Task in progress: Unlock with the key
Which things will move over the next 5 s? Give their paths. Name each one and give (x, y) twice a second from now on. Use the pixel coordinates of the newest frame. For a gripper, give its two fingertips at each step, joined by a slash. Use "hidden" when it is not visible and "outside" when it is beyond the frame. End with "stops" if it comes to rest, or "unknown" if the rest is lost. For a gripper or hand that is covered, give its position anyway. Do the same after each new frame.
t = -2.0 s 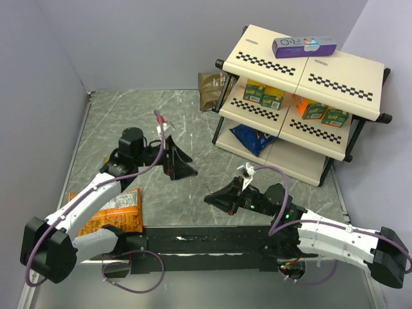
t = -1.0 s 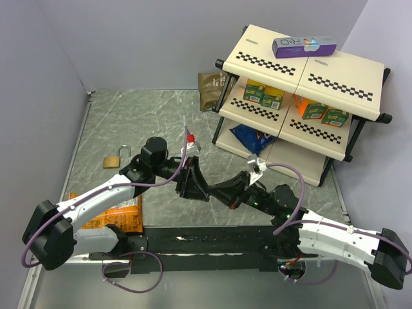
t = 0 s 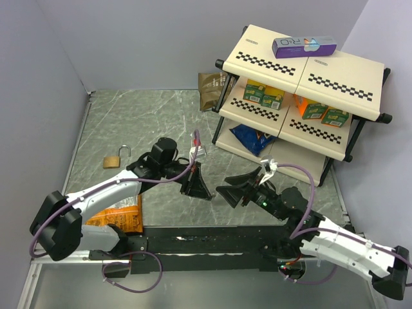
small silver keys: (212, 198) (211, 210) (211, 215) (212, 216) (212, 214) (212, 207) (213, 195) (214, 190) (214, 189) (212, 193) (209, 198)
robot's left gripper: (211, 198)/(211, 198) (211, 214)/(211, 214) (210, 216)/(210, 216) (210, 217)/(210, 217) (210, 218)/(210, 218) (212, 206)/(211, 218) (202, 188)/(208, 192) (208, 182)/(211, 183) (214, 180)/(215, 181) (215, 180)/(215, 180) (208, 186)/(208, 186)
robot's right gripper: (216, 187)/(225, 178) (214, 202)/(218, 195) (211, 213)/(214, 208) (210, 211)/(211, 209) (210, 211)/(210, 211) (211, 207)/(211, 207) (214, 188)/(214, 188) (217, 181)/(217, 181) (217, 180)/(217, 180) (217, 180)/(217, 180) (217, 195)/(222, 185)

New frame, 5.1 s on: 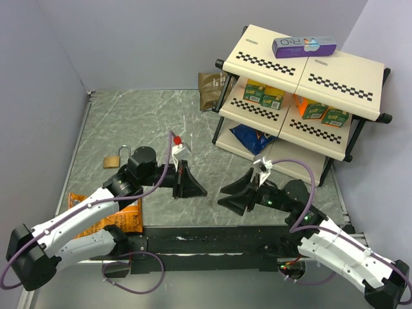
small brass padlock: hidden (182, 168) (182, 168) hidden hidden hidden hidden (180, 169) (178, 174) (176, 179) hidden
small silver keys: (209, 199) (203, 216) (202, 217) (202, 214) (203, 211) (206, 204) (212, 202) (217, 201) stops
robot's left gripper: (207, 193)/(207, 193) (202, 209)/(202, 209) (202, 209)/(202, 209) (201, 210)/(201, 210) (202, 205)/(202, 210) (184, 156)/(198, 163) (178, 152)/(195, 158) (180, 159)/(196, 164) (186, 168)/(204, 172) (182, 172)/(201, 176) (181, 182)/(199, 187)
robot's right gripper: (217, 200)/(220, 190) (207, 210)/(208, 205) (201, 215)/(201, 211) (200, 212)/(200, 212) (200, 211)/(200, 211) (212, 197)/(212, 197) (218, 200)/(218, 200) stops

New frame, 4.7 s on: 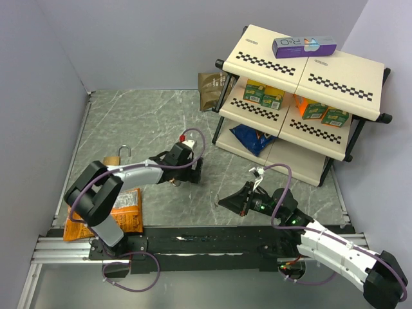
robot's left gripper: (180, 174)/(199, 179) (181, 184)/(200, 188) (171, 183)/(191, 185) (164, 180)/(183, 180) (167, 175)/(186, 175) (179, 162)/(199, 162) (204, 180)/(222, 181) (210, 181)/(223, 181) (216, 183)/(222, 183) (221, 184)/(221, 184) (218, 181)/(218, 181)
robot's right gripper: (219, 201)/(219, 201) (219, 201)/(219, 201) (219, 202)/(219, 202) (219, 202)/(219, 202) (219, 202)/(219, 202) (218, 196)/(218, 196) (217, 187)/(217, 187) (220, 187)/(220, 187) (220, 188)/(220, 188) (220, 188)/(220, 188) (214, 191)/(226, 186)

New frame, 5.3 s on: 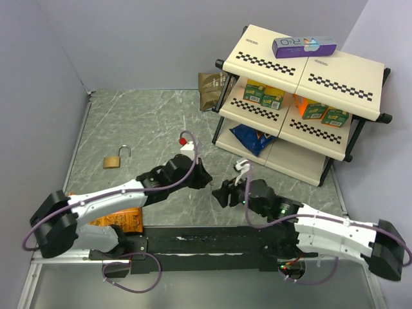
small silver keys: (211, 185) (207, 191) (209, 198) (209, 199) (209, 198) (209, 195) (213, 192) (217, 193) stops
robot's left gripper: (211, 178)/(211, 178) (207, 184)/(207, 184) (211, 192)/(211, 192) (212, 191)/(212, 191) (211, 191)/(212, 193) (204, 177)/(213, 191) (178, 169)/(195, 170) (162, 184)/(180, 179) (163, 179)/(176, 177) (164, 178)/(176, 177) (170, 179)/(182, 179)
robot's right gripper: (212, 192)/(223, 186) (212, 195)/(216, 188) (207, 198)/(209, 192) (206, 197)/(207, 196) (206, 197)/(206, 197) (208, 193)/(208, 193) (211, 191)/(211, 191) (216, 191)/(216, 191) (218, 193)/(218, 193) stops

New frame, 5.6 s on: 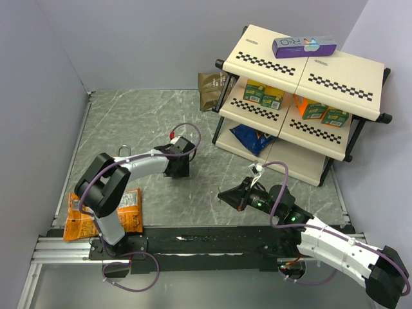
small brass padlock: hidden hidden hidden (194, 186) (195, 187) (196, 189) (195, 190) (195, 191) (196, 191) (198, 192) (200, 191)
small silver keys: (219, 195) (219, 196) (218, 198) (210, 202) (203, 204) (199, 205) (199, 205) (200, 205) (200, 204) (200, 203) (202, 201)
robot's left gripper: (171, 175)/(183, 175) (173, 173)/(184, 173) (174, 172)/(183, 172) (186, 180)/(193, 178) (191, 188)/(197, 184) (192, 187)/(198, 184) (192, 187)/(198, 184) (192, 188)/(198, 185) (193, 189)/(199, 186) (194, 189)/(200, 186) (197, 189)/(203, 186)
robot's right gripper: (218, 195)/(218, 195) (218, 195)/(218, 195) (219, 195)/(219, 195) (211, 205)/(211, 205) (201, 203)/(201, 203) (196, 203)/(196, 203) (197, 200)/(197, 200) (196, 200)/(196, 200) (197, 199)/(197, 199) (198, 197)/(198, 197) (201, 195)/(201, 195)

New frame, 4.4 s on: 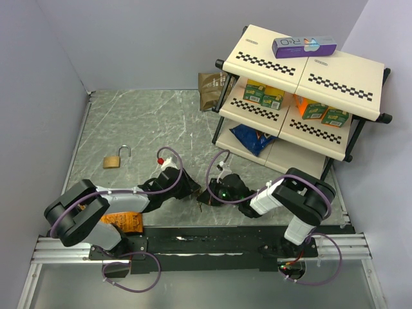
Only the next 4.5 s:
small brass padlock: (197, 192) (199, 192) (204, 190) (207, 188) (211, 183) (213, 180) (215, 177) (217, 178) (213, 179) (207, 179)
small silver keys: (200, 203) (201, 202) (206, 199) (207, 200) (210, 193) (212, 191) (214, 190) (215, 190) (211, 189) (205, 189)
robot's left gripper: (193, 189)/(200, 186) (196, 189)/(202, 186) (202, 189)/(208, 186) (205, 189)/(210, 186) (209, 185)/(214, 184) (211, 181)/(217, 181) (214, 180)/(219, 180) (214, 182)/(220, 181) (214, 183)/(221, 182) (203, 182)/(209, 181)
robot's right gripper: (198, 198)/(198, 198) (200, 195)/(200, 195) (205, 193)/(205, 193) (207, 194)/(207, 194) (210, 191)/(210, 191) (212, 187)/(212, 187) (213, 187)/(213, 187) (215, 189)/(215, 189) (211, 191)/(216, 189) (215, 188)/(222, 183)

